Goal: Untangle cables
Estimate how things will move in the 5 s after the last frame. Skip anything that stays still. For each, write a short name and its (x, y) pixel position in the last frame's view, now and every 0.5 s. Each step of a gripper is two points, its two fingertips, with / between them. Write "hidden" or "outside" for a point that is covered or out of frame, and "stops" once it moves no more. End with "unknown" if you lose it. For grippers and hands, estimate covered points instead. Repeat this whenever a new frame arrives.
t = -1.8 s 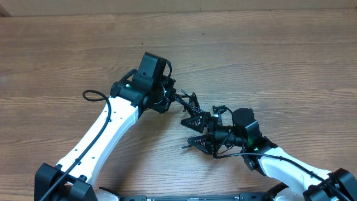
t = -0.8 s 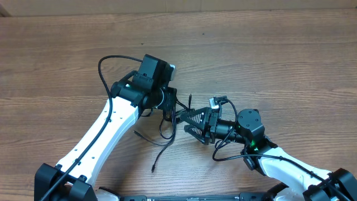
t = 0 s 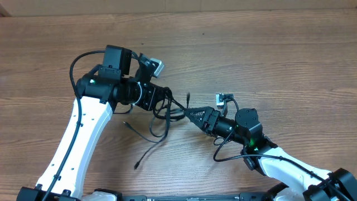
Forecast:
tangled black cables: (162, 119) (159, 131) (164, 132) (170, 133) (170, 131) (166, 128) (163, 125) (172, 122) (183, 119) (190, 118) (191, 119)
robot's left gripper: (163, 96)/(164, 96) (161, 110)/(161, 110) (170, 113)/(170, 113) (176, 109)/(177, 109) (169, 107)/(169, 107) (156, 105)/(156, 105) (159, 106)/(159, 106) (169, 103)/(169, 103) (176, 102)/(176, 102) (188, 106)/(188, 106) (185, 103)/(187, 104)
robot's right gripper: (186, 112)/(191, 117) (184, 117)/(194, 110) (180, 126)/(188, 111) (183, 128)/(185, 123) (184, 123)/(185, 122) (195, 118)/(195, 119) (188, 110)/(199, 109) (183, 118)/(190, 116) (181, 126)/(186, 124) (184, 127)/(192, 127) (190, 126)/(190, 126)

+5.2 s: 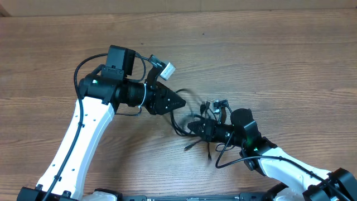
tangled black cables: (191, 119) (191, 119) (190, 121) (187, 121) (186, 122) (186, 122) (186, 122) (185, 122) (183, 123) stops
robot's left gripper: (180, 99)/(184, 102) (165, 103)/(180, 110) (148, 105)/(170, 115) (139, 106)/(163, 115) (145, 110)/(163, 112) (152, 108)/(166, 109) (150, 106)/(162, 107) (152, 110)/(160, 110) (152, 115)/(156, 115) (154, 111)/(155, 111) (154, 112)/(154, 112)
robot's right gripper: (190, 126)/(190, 126) (187, 119)/(187, 119) (185, 120)/(185, 120) (184, 123)/(189, 125) stops

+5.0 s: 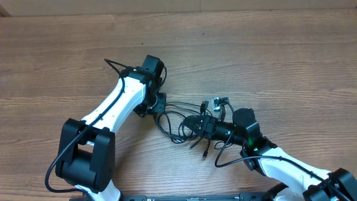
tangled black cables: (181, 123) (177, 109) (176, 108) (176, 106) (176, 105) (176, 105) (176, 105) (176, 105) (176, 105) (178, 108) (184, 104)
robot's left gripper: (154, 112)/(154, 112) (158, 85)/(158, 85) (178, 82)/(179, 82) (159, 79)/(164, 78) (141, 74)/(160, 73) (147, 82)/(164, 81) (154, 79)/(158, 79) (153, 80)/(158, 79) (154, 81)/(157, 81) (162, 86)/(162, 86) (169, 74)/(169, 74)
robot's right gripper: (185, 122)/(190, 123) (186, 123)/(191, 125) (186, 124)/(191, 126) (186, 124)/(191, 126) (186, 124)/(191, 126) (186, 124)/(192, 126) (187, 125)/(193, 128) stops

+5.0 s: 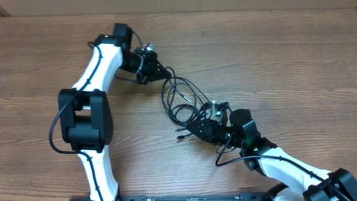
tangled black cables: (184, 104) (179, 105) (177, 106) stops
robot's left gripper: (169, 74)/(169, 74) (134, 83)/(134, 83) (107, 104)/(111, 102) (91, 113)/(115, 101) (123, 105)/(149, 107) (146, 107)/(169, 119) (154, 100)/(179, 105) (152, 112)/(177, 107) (163, 117)/(188, 112) (159, 122)/(183, 116) (159, 121)/(182, 115)
robot's right gripper: (188, 127)/(194, 130) (188, 127)/(194, 130) (187, 127)/(195, 131) (185, 126)/(197, 131) (186, 124)/(198, 130) (202, 111)/(212, 120) (209, 109)/(216, 119) (208, 110)/(216, 119) stops

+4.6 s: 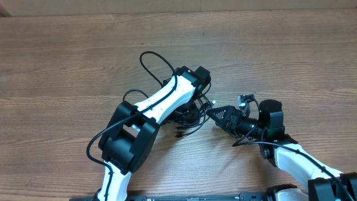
tangled black cables: (177, 107) (176, 106) (175, 105) (175, 105) (173, 106) (172, 109) (174, 100) (169, 93) (163, 88) (164, 88) (170, 91)
robot's left gripper: (159, 122)/(183, 116) (157, 120)/(181, 114) (150, 121)/(171, 114) (157, 118)/(167, 114) (161, 117)/(161, 117) (158, 119)/(158, 119) (162, 95)/(162, 95) (155, 77)/(155, 77) (146, 73)/(146, 73) (166, 79)/(166, 78) (178, 84)/(178, 84)
robot's right gripper: (208, 113)/(216, 121) (208, 113)/(216, 121) (208, 113)/(216, 121) (208, 113)/(216, 121) (208, 113)/(216, 121) (208, 113)/(216, 121) (208, 113)/(216, 121) (206, 111)/(212, 115) (204, 85)/(210, 90) (211, 77)/(230, 73) (196, 123)/(206, 99)

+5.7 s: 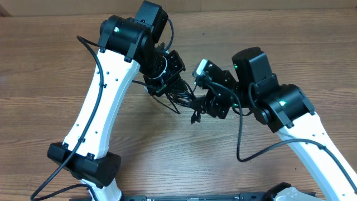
tangled black cables: (177, 97) (179, 98) (182, 99) (179, 99) (175, 98) (174, 98) (173, 99) (171, 99) (170, 100) (169, 99) (172, 97)
robot's left gripper: (186, 89)/(186, 89) (185, 88)/(185, 88) (181, 86)/(181, 86) (177, 86)/(177, 86) (177, 86)/(177, 86) (177, 86)/(177, 86) (177, 86)/(177, 86) (177, 86)/(177, 86) (170, 84)/(170, 84) stops
robot's right gripper: (191, 102)/(198, 88) (193, 94)/(193, 94) (191, 91)/(191, 90) (200, 90)/(200, 90) (198, 107)/(208, 82) (188, 101)/(193, 81) (182, 97)/(183, 92) (183, 96)/(183, 96) (182, 90)/(182, 90) (182, 82)/(182, 82) (182, 72)/(182, 72)

